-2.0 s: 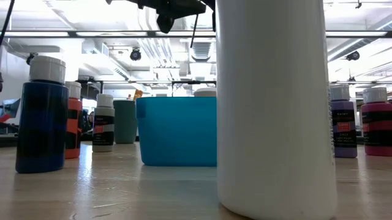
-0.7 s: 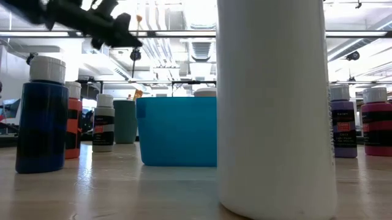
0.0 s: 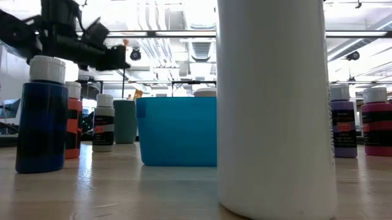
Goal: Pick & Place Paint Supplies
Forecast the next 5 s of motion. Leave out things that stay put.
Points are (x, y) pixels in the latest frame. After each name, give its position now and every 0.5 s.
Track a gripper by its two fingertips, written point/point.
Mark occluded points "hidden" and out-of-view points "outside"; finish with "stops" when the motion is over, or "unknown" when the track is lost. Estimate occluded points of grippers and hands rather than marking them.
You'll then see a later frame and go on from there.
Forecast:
wide black paintbrush with orange bristles: (124, 71) (126, 85) (127, 98) (124, 103) (125, 108) (126, 114) stops
robot's left gripper: (129, 66)/(130, 66) (136, 81)/(136, 81) (132, 94)/(132, 94) (130, 99)/(131, 99) (128, 99)/(133, 99) (133, 94)/(137, 93) (136, 82)/(140, 82) (147, 23)/(149, 19) (149, 4)/outside stops
robot's right gripper: (215, 16)/(215, 17) (216, 16)/(215, 19) (216, 16)/(215, 20) (215, 17)/(215, 18) (216, 17)/(215, 19) (216, 16)/(215, 19) (215, 17)/(215, 18) (237, 63)/(239, 65) (262, 94)/(269, 97) (269, 121)/(277, 123) (273, 133)/(280, 134)

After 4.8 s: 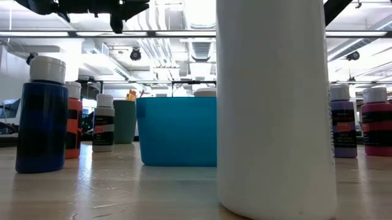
robot's left gripper: (149, 6)/(150, 0) (149, 7)/(150, 1) (149, 7)/(150, 1) (149, 7)/(150, 1) (149, 7)/(150, 1) (150, 7)/(150, 1) (150, 8)/(150, 1) (151, 13)/(151, 6) (160, 29)/(161, 23) (183, 15)/(183, 8) (212, 8)/outside
robot's right gripper: (271, 127)/(279, 129) (275, 139)/(282, 140) (280, 143)/(286, 143) (274, 141)/(281, 142) (272, 146)/(278, 146) (272, 150)/(278, 150) (277, 149)/(278, 149) (277, 136)/(277, 136) (263, 76)/(263, 76) outside outside

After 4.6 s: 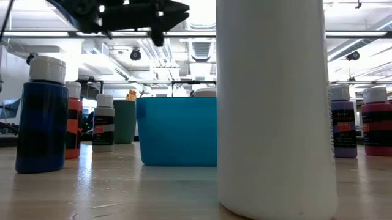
thin black paintbrush with tan bristles: hidden hidden hidden hidden hidden hidden hidden hidden (187, 14) (174, 23) (157, 35)
robot's left gripper: (190, 14)/(190, 7) (215, 9)/outside (227, 7)/outside (237, 4)/outside (239, 8)/outside outside outside outside (201, 9)/(202, 9) (161, 13)/(161, 12) (146, 37)/(146, 37)
robot's right gripper: outside outside outside outside outside outside outside outside outside outside (261, 30)/(263, 34)

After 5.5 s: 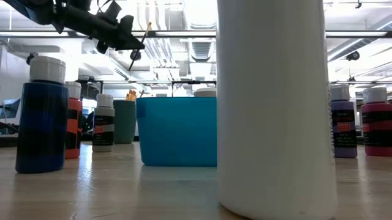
thin black paintbrush with tan bristles: (140, 46) (138, 52) (134, 56) (130, 60) (126, 64) (130, 69) (135, 77) (129, 87) (126, 96) (125, 104) (124, 115)
robot's left gripper: (143, 47)/(144, 47) (143, 50)/(143, 50) (138, 53)/(139, 53) (129, 58)/(129, 58) (123, 71)/(124, 70) (132, 66)/(133, 66) (138, 73)/(138, 73) (132, 91)/(132, 90) (130, 98)/(131, 97) (130, 97)/(131, 96) (138, 79)/(140, 76)

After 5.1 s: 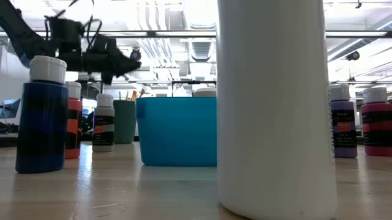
robot's left gripper: (141, 67)/(142, 64) (148, 26)/(147, 20) (152, 17)/(150, 11) (153, 22)/(152, 15) (154, 25)/(152, 18) (154, 25)/(153, 19) (154, 27)/(153, 20) (155, 27)/(153, 21) (155, 32)/(154, 25) (157, 37)/(156, 30) (178, 29)/(177, 16)
robot's right gripper: (257, 42)/(258, 44) (259, 61)/(264, 63) (257, 110)/(265, 113) (259, 124)/(268, 125) (259, 138)/(269, 139) (263, 150)/(270, 150) (263, 149)/(265, 149) (264, 149)/(264, 149) (259, 121)/(259, 121) (247, 60)/(247, 60) outside

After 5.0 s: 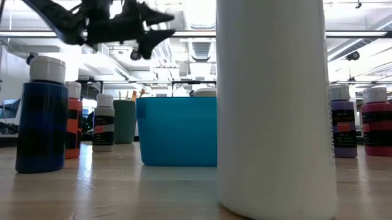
short black-handled paintbrush: hidden hidden hidden hidden hidden hidden (195, 23) (169, 39) (132, 61) (128, 79) (127, 91)
robot's left gripper: (176, 32)/(175, 18) (208, 12)/outside outside outside outside outside (213, 0)/outside (159, 19)/(159, 19) (133, 43)/(133, 43) (130, 64)/(131, 63) (129, 80)/(130, 80)
robot's right gripper: outside outside outside outside outside outside outside/(240, 3) (256, 19)/(261, 23) (256, 19)/(261, 23) (257, 21)/(260, 24) (256, 25)/(261, 29)

